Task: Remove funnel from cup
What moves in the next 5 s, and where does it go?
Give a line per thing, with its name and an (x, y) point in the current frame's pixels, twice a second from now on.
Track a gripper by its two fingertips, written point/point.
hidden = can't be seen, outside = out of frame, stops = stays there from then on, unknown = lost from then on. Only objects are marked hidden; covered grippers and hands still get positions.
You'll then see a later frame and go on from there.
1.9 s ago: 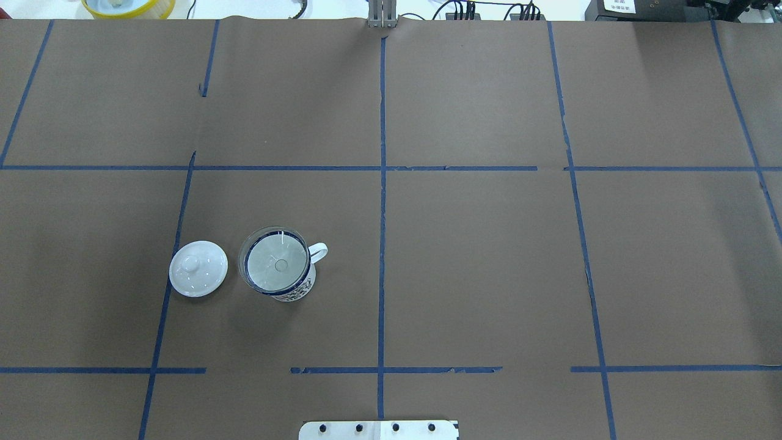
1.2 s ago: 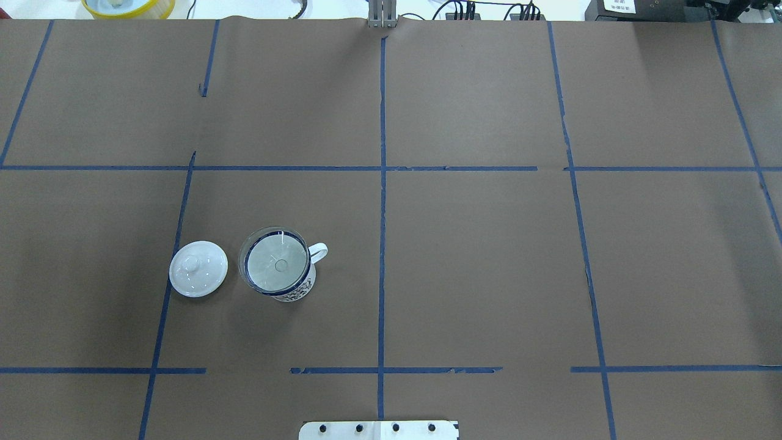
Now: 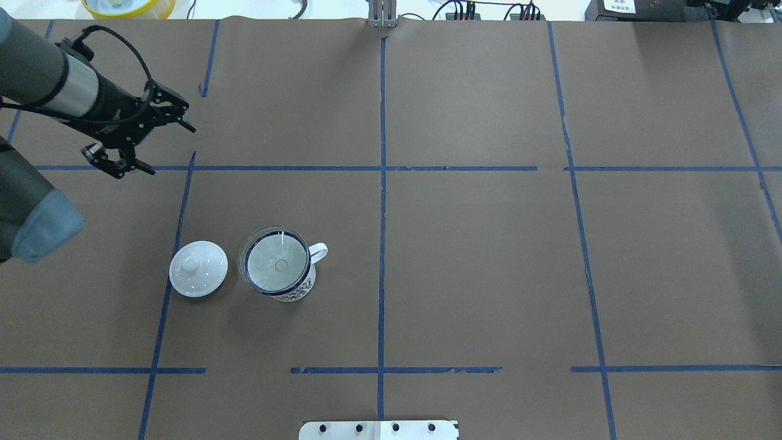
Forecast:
clear funnel: (276, 262) (276, 262) (276, 262) (276, 262) (276, 262) (276, 262) (273, 265) (270, 262) (257, 183) (266, 128) (269, 99)
robot's left gripper: (151, 168)/(189, 131) (219, 206)/(254, 167) (257, 239)/(283, 204) (270, 243)/(292, 212) (279, 245)/(296, 221) (284, 247)/(296, 230) (291, 240)/(292, 238) (290, 232)/(291, 231) (277, 151)/(278, 149) (281, 89)/(282, 87) (275, 68)/(276, 66)

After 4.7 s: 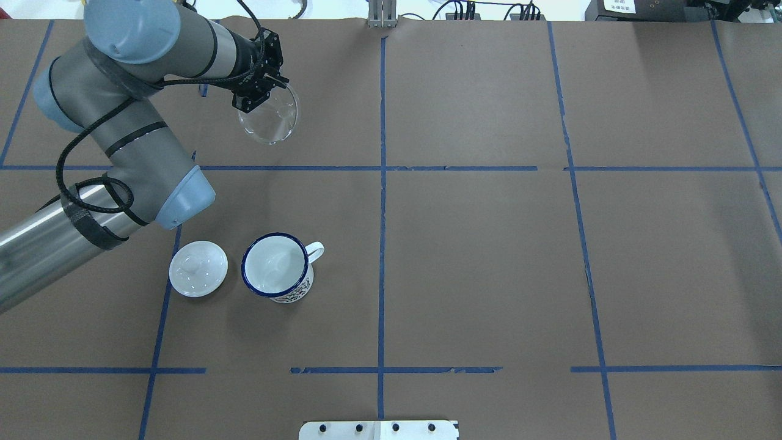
clear funnel: (269, 114) (269, 97) (271, 107) (272, 117) (274, 125) stops
robot's left gripper: (282, 84)/(283, 82) (273, 70)/(273, 68) (271, 83)/(272, 81) (273, 94)/(274, 91) (270, 113)/(275, 89) (251, 150)/(268, 112) (185, 199)/(218, 166) (176, 243)/(209, 214) (176, 269)/(207, 242) (175, 272)/(206, 247) (175, 272)/(206, 248)

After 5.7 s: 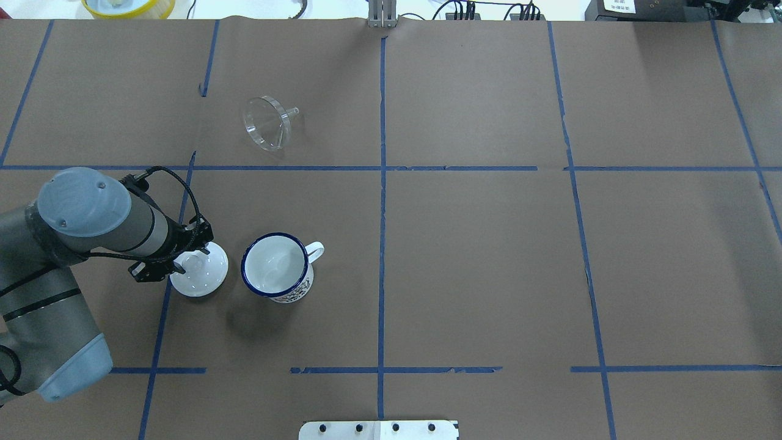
white round lid: (198, 269) (202, 265) (193, 249) (215, 250) (237, 252) (259, 254) (264, 258) (269, 262) stops
robot's left gripper: (182, 269)/(206, 251) (188, 265)/(202, 253) (178, 251)/(194, 237) (188, 240)/(204, 226) (224, 242)/(240, 228) (244, 253)/(259, 238) (248, 261)/(263, 246) (255, 262)/(269, 247) stops

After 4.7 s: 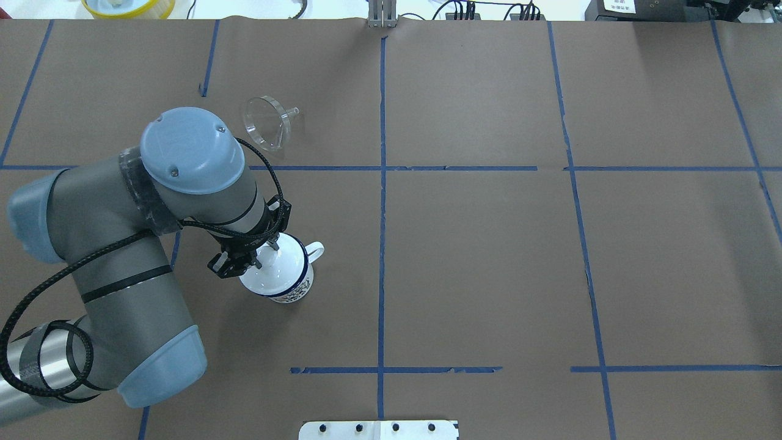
robot's left gripper: (257, 263)/(272, 248) (259, 264)/(273, 249) (260, 264)/(274, 249) (258, 266)/(277, 246) (244, 271)/(284, 232) (199, 223)/(249, 196) (70, 171)/(127, 159) outside outside outside outside

